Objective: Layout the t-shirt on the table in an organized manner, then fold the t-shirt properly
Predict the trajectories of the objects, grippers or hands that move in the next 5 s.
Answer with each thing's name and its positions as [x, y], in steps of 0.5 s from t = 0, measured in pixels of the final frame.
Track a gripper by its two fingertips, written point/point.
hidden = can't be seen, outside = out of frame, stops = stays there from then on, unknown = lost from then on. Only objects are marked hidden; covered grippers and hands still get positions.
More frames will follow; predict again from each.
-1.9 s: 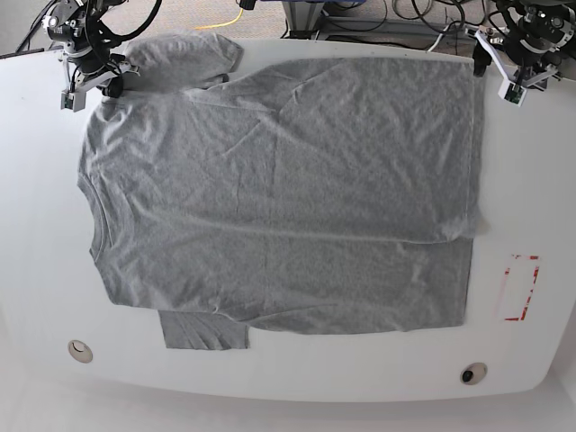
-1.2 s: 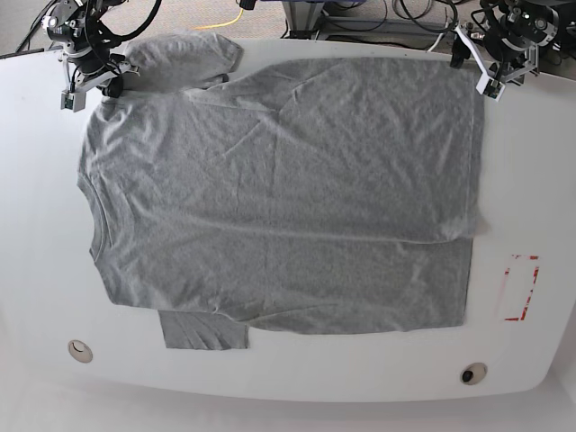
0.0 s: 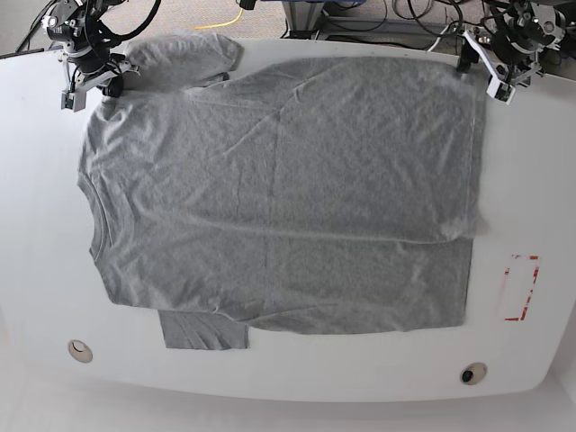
gray t-shirt: [279, 193] [278, 194] [276, 198] [272, 203] [268, 209] [270, 220] [272, 229] [273, 235] stops
robot's left gripper: [489, 85]/[462, 74] [470, 87]/[464, 85] [470, 91]/[469, 91] [472, 116]/[470, 115] [482, 157]/[480, 156] [476, 177]/[474, 176] [474, 194]/[472, 193] [477, 209]/[475, 208] [470, 209]/[468, 208] [500, 221]/[460, 201] [523, 250]/[478, 225]
robot's right gripper: [115, 91]/[114, 91] [115, 91]/[114, 91] [111, 88]/[110, 88] [97, 96]/[96, 96] [85, 117]/[84, 117] [81, 145]/[80, 145] [88, 174]/[87, 174] [93, 200]/[92, 199] [95, 204]/[90, 202] [98, 202]/[61, 190] [120, 154]/[79, 146]

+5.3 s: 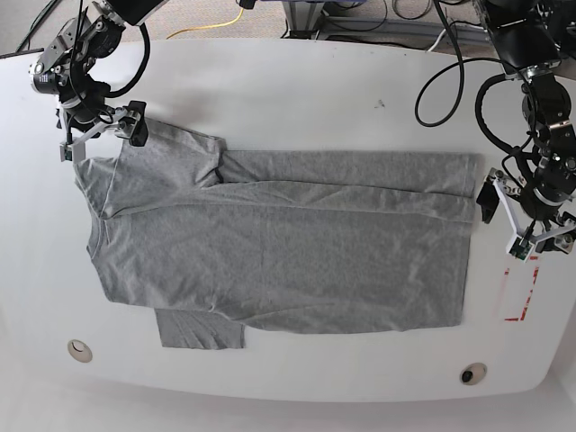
robot's left gripper: [532, 252]/[485, 226] [532, 248]/[486, 222] [532, 248]/[486, 223] [532, 248]/[486, 222] [531, 248]/[485, 222] [531, 248]/[485, 222] [530, 245]/[484, 219] [530, 244]/[484, 218] [508, 214]/[462, 187] [514, 202]/[468, 175] [516, 202]/[469, 175]
robot's right gripper: [137, 143]/[97, 134] [162, 144]/[122, 138] [174, 145]/[138, 142] [151, 146]/[148, 146] [139, 198]/[136, 198] [167, 247]/[164, 246] [203, 271]/[163, 269] [146, 229]/[103, 232] [126, 199]/[84, 205] [110, 190]/[72, 189] [108, 190]/[73, 185]

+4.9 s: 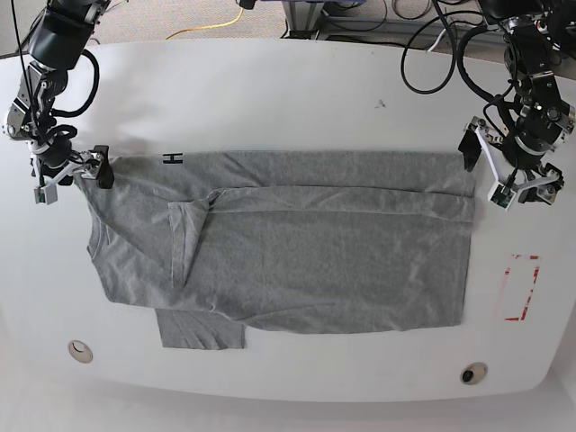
gray t-shirt: [276, 240] [276, 240] [275, 239] [275, 239] [276, 239] [277, 239] [284, 224] [295, 198] [303, 175] [302, 168] [304, 165]
robot's left gripper: [516, 202]/[469, 175] [516, 203]/[470, 175] [509, 195]/[463, 170] [493, 181]/[449, 160] [486, 180]/[443, 161] [456, 172]/[454, 171] [467, 147]/[465, 146] [489, 134]/[488, 133] [501, 116]/[500, 115] [494, 100]/[492, 99] [497, 95]/[489, 89]
robot's right gripper: [108, 189]/[72, 185] [97, 185]/[90, 184] [98, 186]/[94, 185] [98, 186]/[94, 185] [99, 187]/[94, 186] [101, 185]/[97, 185] [93, 161]/[89, 160] [97, 124]/[92, 124] [92, 101]/[88, 101] [90, 88]/[86, 88] [96, 86]/[83, 86]

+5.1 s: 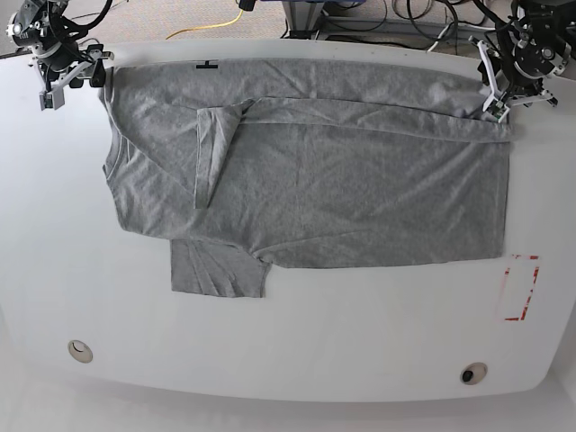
gray t-shirt: [304, 165] [304, 165] [304, 165] [304, 165] [304, 165] [303, 164] [298, 160] [292, 156] stops
robot's left gripper: [501, 98]/[486, 87] [508, 103]/[484, 85] [531, 116]/[506, 99] [567, 146]/[540, 133] outside/[549, 141] [574, 153]/[548, 141] [574, 153]/[548, 141] [574, 153]/[548, 141] [574, 157]/[549, 145] outside/[549, 164] [548, 229]/[519, 215]
robot's right gripper: [99, 87]/[80, 87] [97, 100]/[72, 102] [105, 107]/[78, 109] [121, 101]/[86, 103] [124, 92]/[92, 91] [114, 89]/[104, 88] [111, 82]/[106, 81] [104, 71]/[99, 70] [110, 72]/[94, 71] [115, 89]/[70, 91] [96, 147]/[47, 153]

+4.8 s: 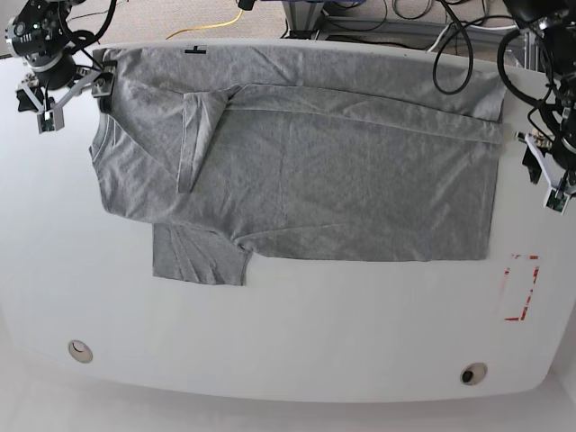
robot's left gripper: [564, 198]/[536, 185] [525, 256]/[498, 242] [517, 278]/[490, 266] [507, 264]/[480, 253] [506, 258]/[479, 246] [506, 259]/[480, 247] [506, 259]/[480, 247] [505, 252]/[478, 240] [507, 251]/[482, 242] [483, 255]/[460, 251] [498, 268]/[475, 265]
robot's right gripper: [105, 114]/[57, 120] [107, 192]/[59, 200] [113, 242]/[70, 244] [148, 254]/[107, 259] [181, 253]/[141, 257] [187, 249]/[149, 250] [197, 251]/[168, 252] [185, 251]/[178, 251] [180, 263]/[174, 264] stops

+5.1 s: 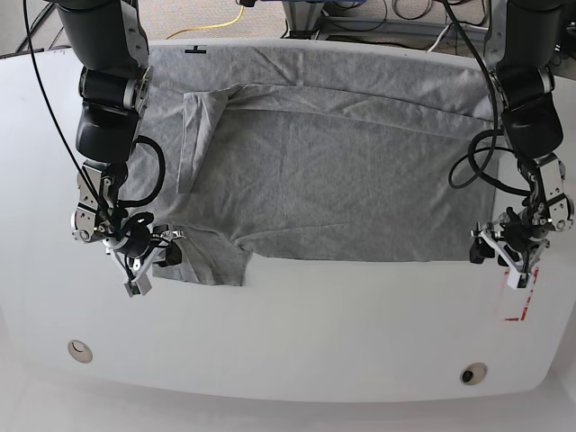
robot's left gripper: [499, 267]/[475, 265] [483, 260]/[460, 257] [490, 260]/[467, 259] [498, 258]/[474, 257] [492, 259]/[468, 257] [475, 257]/[467, 256] [471, 258]/[469, 258] [483, 271]/[482, 271] [485, 264]/[483, 264] stops
robot's right gripper: [178, 262]/[171, 263] [177, 262]/[171, 263] [178, 261]/[171, 262] [178, 262]/[172, 262] [178, 262]/[172, 262] [178, 262]/[171, 262] [177, 261]/[171, 262] [162, 286]/[155, 288] [169, 279]/[151, 284] [176, 255]/[149, 258] [183, 253]/[157, 254]

